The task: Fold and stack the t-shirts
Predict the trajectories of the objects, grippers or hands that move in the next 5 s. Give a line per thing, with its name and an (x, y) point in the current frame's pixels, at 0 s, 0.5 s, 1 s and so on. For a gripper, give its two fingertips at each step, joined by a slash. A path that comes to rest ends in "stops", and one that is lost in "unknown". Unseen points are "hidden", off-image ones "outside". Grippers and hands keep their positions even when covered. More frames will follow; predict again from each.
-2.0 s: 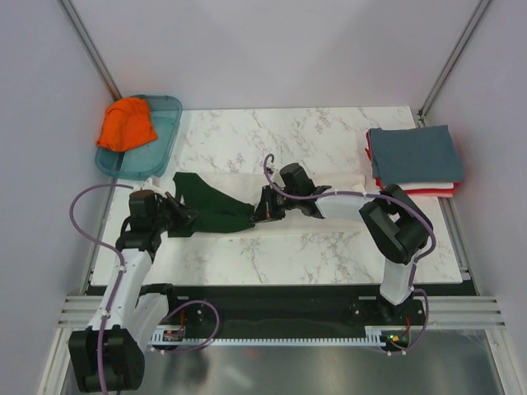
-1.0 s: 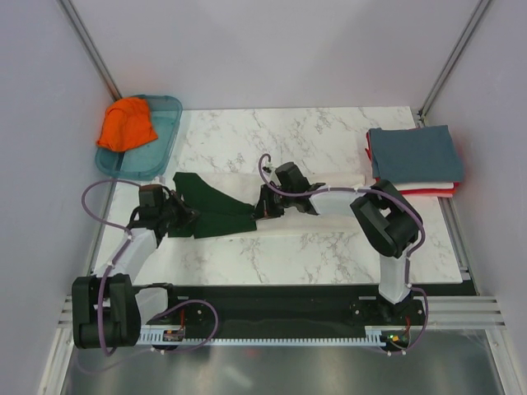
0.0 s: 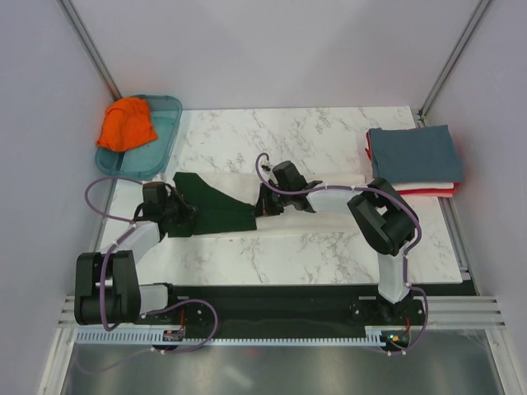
robot's left gripper: (197, 209)/(197, 209) (191, 202)/(199, 196) (203, 214)/(206, 211) (205, 220)/(209, 217) (235, 177)/(240, 175) (246, 182)/(250, 180) (242, 181)/(247, 178) (240, 178)/(245, 174) (236, 189)/(242, 186) (232, 192)/(238, 189) (227, 191)/(233, 187)
robot's right gripper: (253, 216)/(253, 216) (254, 213)/(260, 213) (244, 223)/(244, 223) (247, 218)/(250, 219) (301, 177)/(306, 178) (336, 181)/(338, 181) (366, 198)/(366, 198) (341, 191)/(346, 193) (300, 191)/(305, 193) (268, 186)/(269, 186) (274, 204)/(274, 204)

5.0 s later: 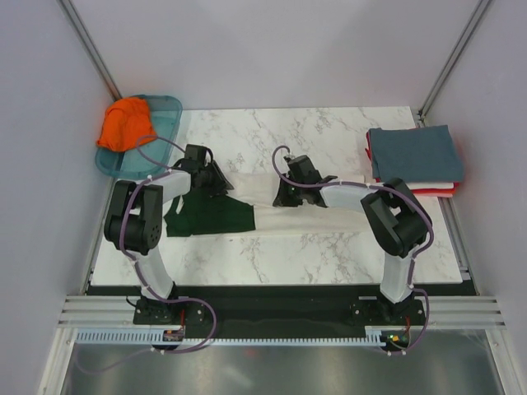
robot's left gripper: (227, 191)/(232, 188) (226, 187)/(231, 183) (224, 189)/(229, 185) (209, 186)/(209, 186) (196, 184)/(196, 184) (198, 180)/(198, 180) (226, 147)/(226, 147) (265, 135)/(265, 135) (280, 131)/(282, 127) (249, 117)/(254, 112) (234, 188)/(240, 183)
robot's right gripper: (274, 204)/(274, 204) (273, 194)/(273, 194) (286, 203)/(286, 203) (306, 189)/(306, 189) (329, 216)/(329, 216) (325, 224)/(325, 224) (271, 245)/(271, 245) (246, 203)/(249, 203) (291, 150)/(298, 153) (282, 142)/(288, 147) (282, 143)/(282, 143)

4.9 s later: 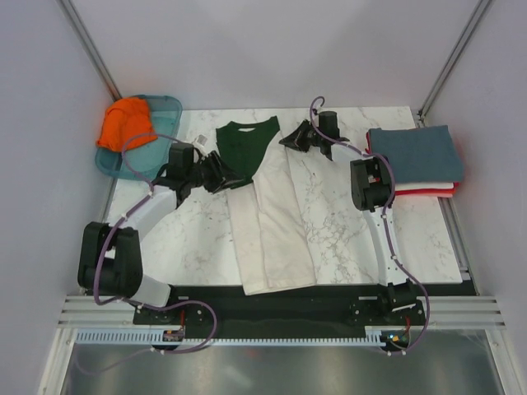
cream and dark green t-shirt: (265, 207) (274, 194) (277, 188) stops
robot's left gripper: (236, 182)/(242, 177) (228, 209)/(237, 203) (230, 218)/(242, 211) (232, 227)/(245, 221) (251, 243)/(263, 242) (260, 254)/(269, 253) (265, 255)/(272, 254) (270, 255)/(270, 255) (268, 261)/(271, 260) (256, 249)/(268, 247) (234, 247)/(248, 243)
robot's right gripper: (281, 144)/(281, 144) (301, 136)/(301, 136) (306, 128)/(314, 133) (299, 170)/(310, 173) (311, 197)/(311, 197) (292, 182)/(292, 182) (278, 170)/(278, 170) (276, 167)/(276, 167) (276, 166)/(276, 166) (277, 163)/(279, 163) (308, 209)/(315, 210)

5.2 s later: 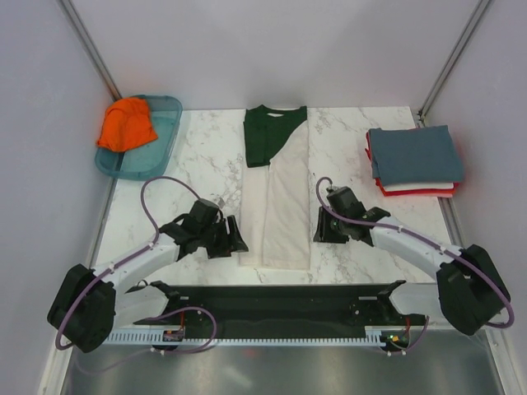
cream and dark green t-shirt: (276, 188) (276, 188) (276, 188) (276, 188) (276, 182) (276, 171) (276, 162) (276, 159) stops
robot's left gripper: (231, 253)/(247, 249) (235, 259)/(247, 255) (241, 258)/(245, 257) (240, 262)/(245, 261) (243, 263)/(243, 263) (244, 226)/(244, 226) (249, 176)/(249, 176) (248, 165)/(248, 165) (245, 159)/(249, 154) (236, 178)/(247, 167) (240, 204)/(248, 198)
robot's right gripper: (314, 239)/(322, 240) (304, 256)/(313, 257) (306, 264)/(306, 264) (307, 265)/(307, 265) (307, 264)/(307, 264) (300, 218)/(300, 218) (302, 179)/(302, 179) (305, 164)/(305, 164) (301, 155)/(303, 157) (310, 170)/(319, 175) (305, 197)/(312, 200)

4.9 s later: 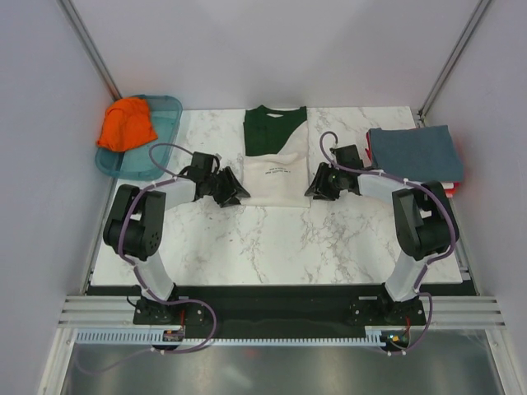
cream and dark green t-shirt: (276, 157) (276, 157) (276, 158) (275, 160) (275, 168) (276, 183) (276, 180) (276, 175) (273, 171) (273, 166) (276, 160)
robot's left gripper: (241, 201)/(249, 195) (241, 206)/(249, 200) (245, 204)/(245, 204) (244, 200)/(244, 200) (242, 215)/(242, 215) (242, 224)/(242, 224) (245, 193)/(245, 193) (243, 165)/(243, 165) (241, 147)/(241, 147) (246, 140)/(246, 140) (251, 131)/(251, 131)
robot's right gripper: (307, 194)/(313, 197) (307, 203)/(311, 205) (307, 206)/(307, 206) (306, 201)/(306, 201) (313, 214)/(313, 214) (319, 219)/(319, 219) (316, 189)/(316, 189) (314, 159)/(314, 159) (309, 146)/(309, 146) (307, 141)/(307, 141) (312, 137)/(312, 137)

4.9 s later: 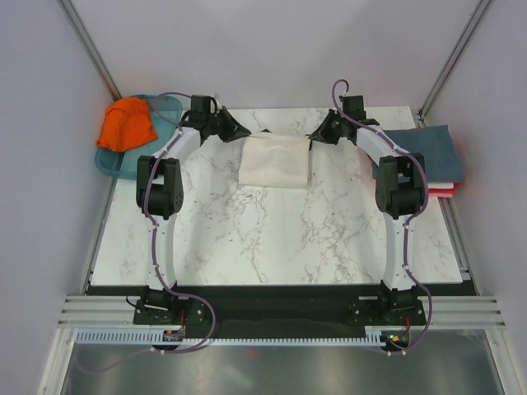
cream and dark green t-shirt: (276, 160) (278, 157) (281, 154) (282, 153) (282, 153) (281, 155) (276, 174) (270, 193) (268, 202) stops
robot's left gripper: (250, 133)/(250, 133) (253, 129)/(253, 129) (252, 121)/(258, 111) (245, 145)/(257, 132) (244, 146)/(254, 138) (250, 156)/(254, 153) (246, 179)/(246, 179) (230, 207)/(238, 202) (228, 184)/(237, 179) stops
robot's right gripper: (311, 138)/(311, 138) (315, 134)/(315, 134) (318, 121)/(320, 122) (315, 136)/(325, 144) (313, 143)/(319, 147) (312, 151)/(313, 152) (307, 167)/(307, 167) (307, 186)/(314, 189) (297, 170)/(304, 171) (294, 175)/(298, 175) (294, 174)/(297, 175)

